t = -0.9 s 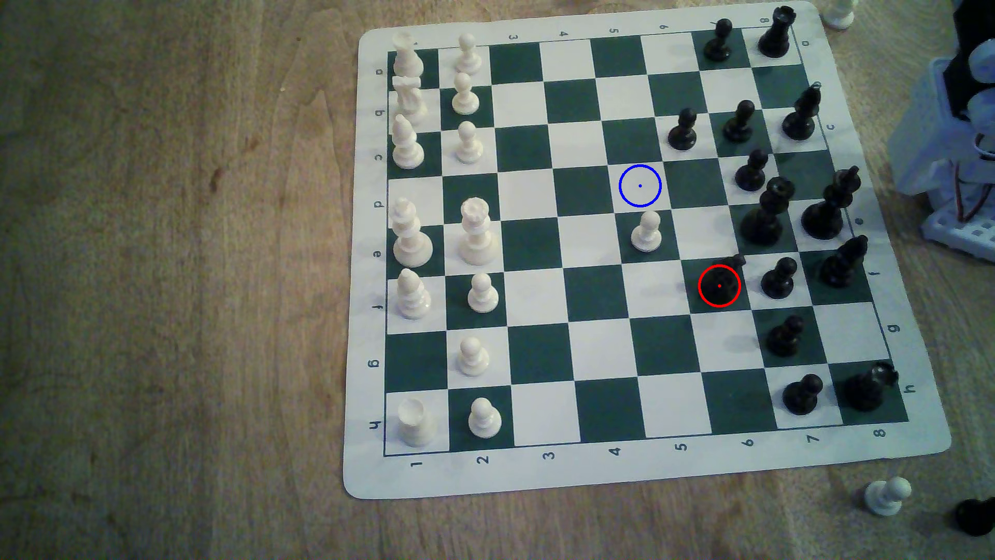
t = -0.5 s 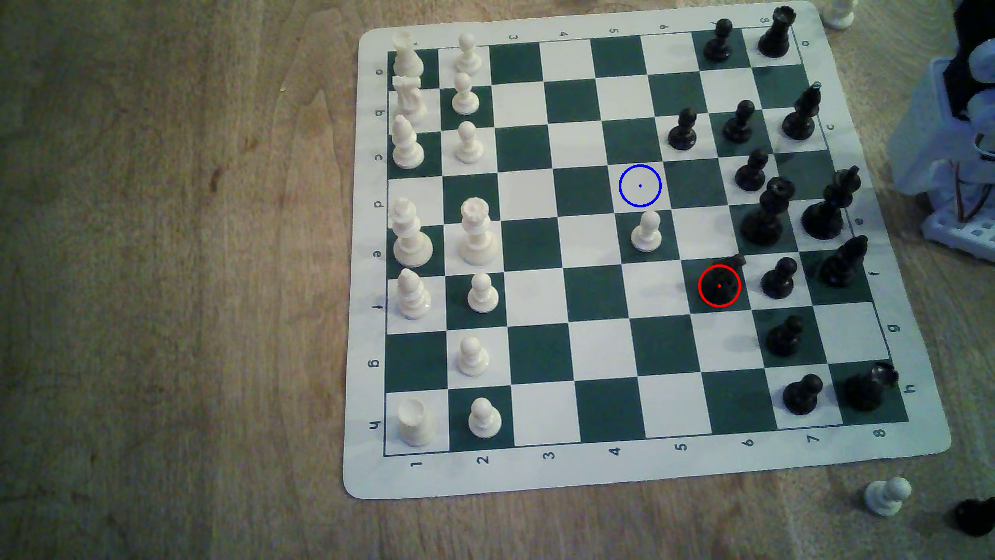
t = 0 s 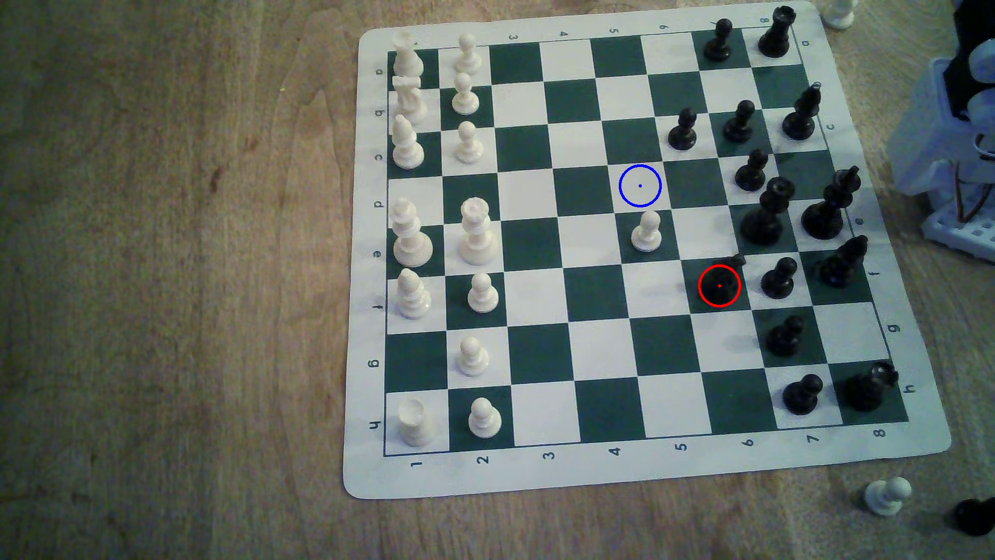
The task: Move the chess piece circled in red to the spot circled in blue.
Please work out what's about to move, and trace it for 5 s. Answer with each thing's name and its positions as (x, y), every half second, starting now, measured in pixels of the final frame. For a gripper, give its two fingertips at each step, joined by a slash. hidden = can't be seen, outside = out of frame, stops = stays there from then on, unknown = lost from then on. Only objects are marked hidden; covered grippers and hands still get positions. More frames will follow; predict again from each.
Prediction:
black chess knight: (721, 280) (721, 280) (721, 280) (721, 280) (721, 280) (721, 280) (721, 280) (721, 280) (721, 279) (720, 278) (717, 240)
gripper: outside outside outside (797, 170)/(793, 164) (850, 251)/(836, 236) (770, 262)/(755, 238) (751, 280)/(738, 257) (737, 289)/(725, 267) (727, 298)/(718, 281) (726, 298)/(724, 293) (730, 261)/(728, 256)

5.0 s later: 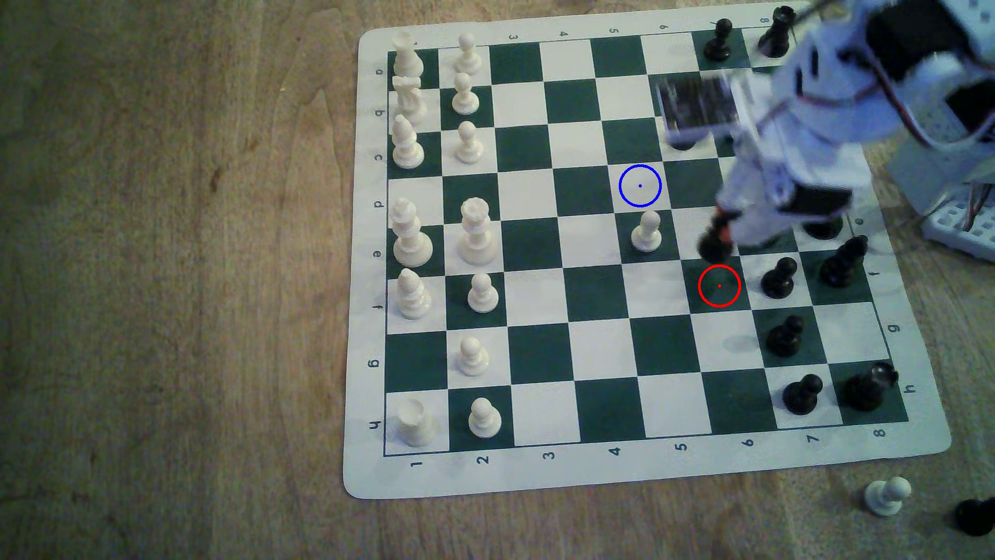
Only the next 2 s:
black chess knight: (717, 240) (653, 137) (648, 161) (643, 178) (639, 180)
gripper: (730, 261)/(728, 256) (662, 161)/(662, 157) (646, 183)/(646, 178) (650, 202)/(650, 198) (643, 205)/(642, 201)

